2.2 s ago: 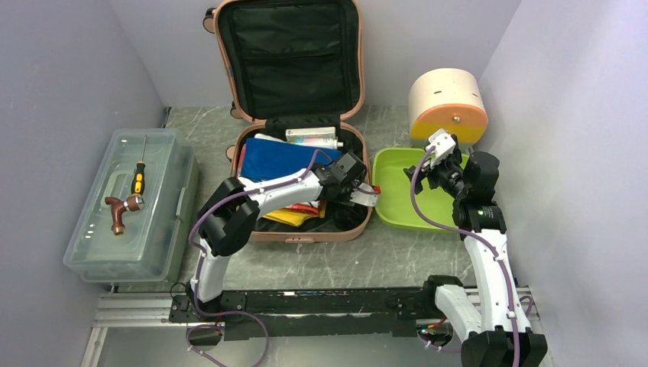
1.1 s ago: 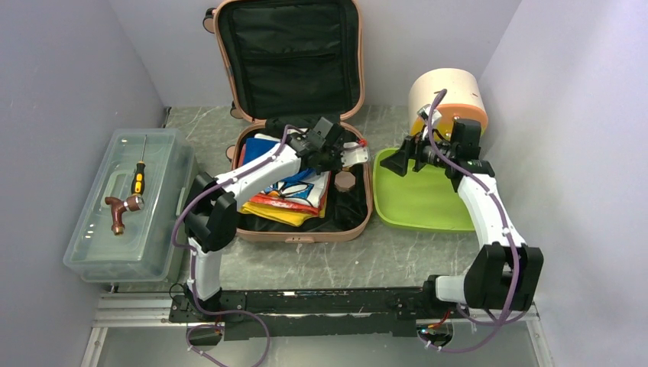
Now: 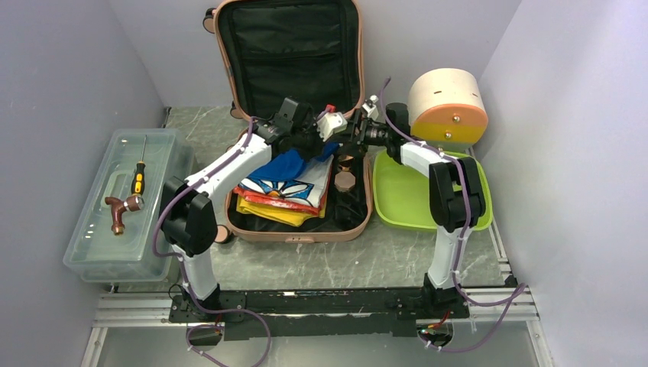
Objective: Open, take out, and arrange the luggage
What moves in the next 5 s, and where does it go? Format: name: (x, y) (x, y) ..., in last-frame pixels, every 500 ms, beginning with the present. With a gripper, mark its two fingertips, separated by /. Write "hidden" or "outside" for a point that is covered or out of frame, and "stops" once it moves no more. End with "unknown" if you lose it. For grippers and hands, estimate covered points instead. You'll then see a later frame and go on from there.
blue folded cloth: (292, 158) (291, 157) (291, 157) (291, 159) (291, 162) (291, 162) (291, 163) (296, 162) (323, 164) (375, 175) (409, 189)
left gripper: (306, 155)/(309, 152) (304, 154)/(307, 151) (304, 154)/(307, 151) (304, 160)/(313, 155) (299, 171)/(318, 162) (240, 177)/(257, 164) (221, 205)/(235, 191) (217, 219)/(231, 204) (216, 227)/(232, 212) (218, 234)/(235, 218) (219, 237)/(237, 221)
right gripper: (331, 139)/(339, 153) (323, 143)/(333, 158) (320, 148)/(330, 163) (316, 151)/(322, 160) (313, 152)/(316, 156) (310, 156)/(312, 159) (316, 167)/(318, 170) (323, 164)/(325, 167) (351, 167)/(353, 170) (402, 180)/(406, 183) (430, 192)/(433, 194)

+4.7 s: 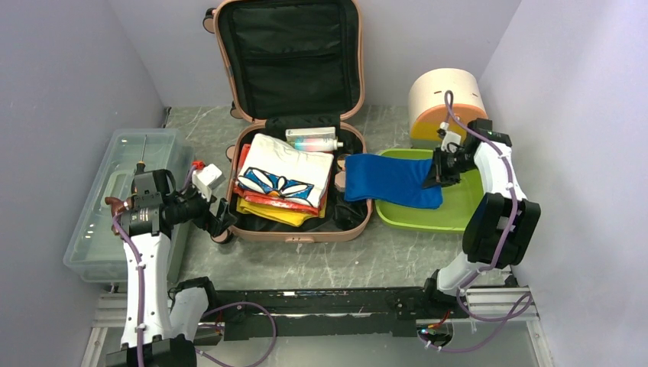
blue folded cloth: (394, 179) (417, 195) (423, 194) (428, 197) stops
right gripper: (421, 186)/(424, 189) (435, 196)/(438, 198) (448, 195)/(451, 197) (448, 195)/(466, 197) (438, 186)/(453, 188) (422, 176)/(426, 178) (409, 182)/(413, 183) (402, 186)/(406, 187) (390, 191)/(394, 192) (384, 176)/(396, 182) (377, 162)/(399, 173)

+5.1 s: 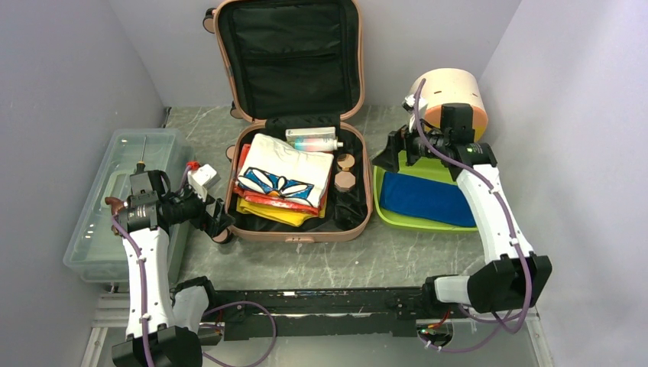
left gripper: (217, 236)/(234, 220) (234, 225)/(257, 207) (264, 217)/(293, 209) (281, 219)/(312, 214) (293, 209)/(324, 207) (300, 203)/(317, 201) (304, 197)/(310, 196) (299, 191)/(305, 190) (295, 184)/(300, 183) (291, 179)/(296, 178) (291, 179)/(296, 178)
right gripper: (372, 161)/(396, 172) (360, 175)/(386, 184) (356, 178)/(383, 188) (357, 178)/(384, 188) (357, 178)/(384, 188) (354, 176)/(379, 184) (349, 174)/(371, 181) (339, 172)/(360, 181) (330, 170)/(348, 181) (321, 168)/(338, 180) (314, 166)/(331, 180)

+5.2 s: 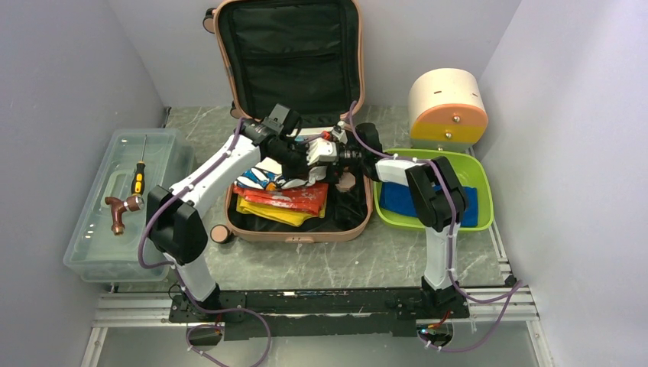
white cloth with blue flower print: (283, 165) (283, 165) (283, 169) (285, 169) (298, 172) (337, 174) (380, 178) (410, 185) (425, 190) stops
left gripper: (291, 179)/(296, 178) (291, 179)/(296, 178) (272, 183)/(295, 166) (233, 205)/(250, 189) (222, 228)/(241, 212) (221, 237)/(240, 221) stops
right gripper: (312, 165)/(329, 180) (308, 165)/(324, 179) (301, 166)/(311, 172) (307, 178)/(310, 180) (321, 175)/(324, 177) (361, 178)/(364, 180) (404, 182)/(407, 184) (433, 188)/(436, 190) (448, 193)/(451, 195) (454, 188)/(464, 188) (440, 171)/(460, 173)

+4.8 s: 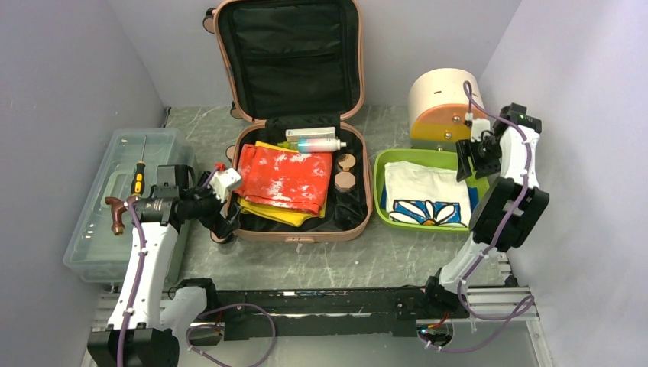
left gripper: (222, 238)/(240, 222) (221, 234)/(239, 218) (244, 207)/(265, 189) (251, 208)/(273, 190) (252, 211)/(274, 192) (251, 211)/(272, 192) (249, 211)/(270, 192) (247, 211)/(267, 192) (246, 211)/(266, 192) (245, 211)/(264, 191) (234, 207)/(249, 191)
right gripper: (458, 181)/(477, 178) (412, 155)/(432, 163) (338, 168)/(357, 170) (312, 182)/(334, 185) (303, 184)/(329, 188) (300, 182)/(327, 189) (297, 179)/(324, 189) (294, 177)/(322, 189) (298, 185)/(324, 194) (299, 185)/(322, 192) (300, 182)/(307, 184)

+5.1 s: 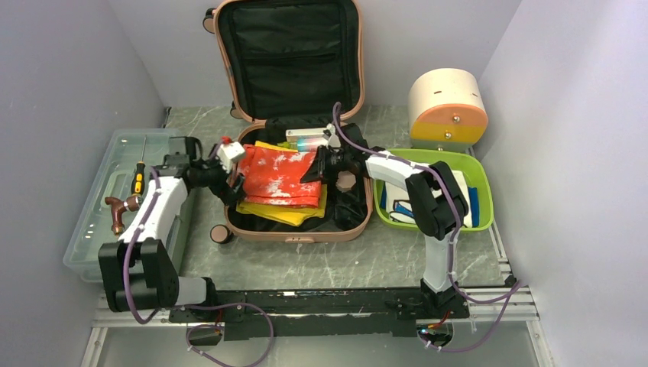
red tie-dye cloth: (281, 175) (312, 175) (356, 176) (396, 174) (423, 182) (430, 188) stops
left gripper: (231, 206)/(245, 191) (214, 204)/(230, 189) (207, 206)/(224, 191) (207, 207)/(225, 191) (208, 207)/(225, 192) (208, 207)/(225, 192) (208, 207)/(225, 192) (207, 207)/(224, 192) (207, 208)/(224, 193) (207, 208)/(225, 193) (237, 195)/(260, 177)
right gripper: (300, 181)/(304, 182) (330, 174)/(334, 175) (377, 174)/(381, 175) (420, 178)/(424, 179) (446, 185)/(450, 186) (462, 188)/(476, 185) (473, 171)/(485, 170) (464, 169)/(469, 171) (455, 175)/(462, 177) (455, 174)/(463, 179) (438, 176)/(451, 185)

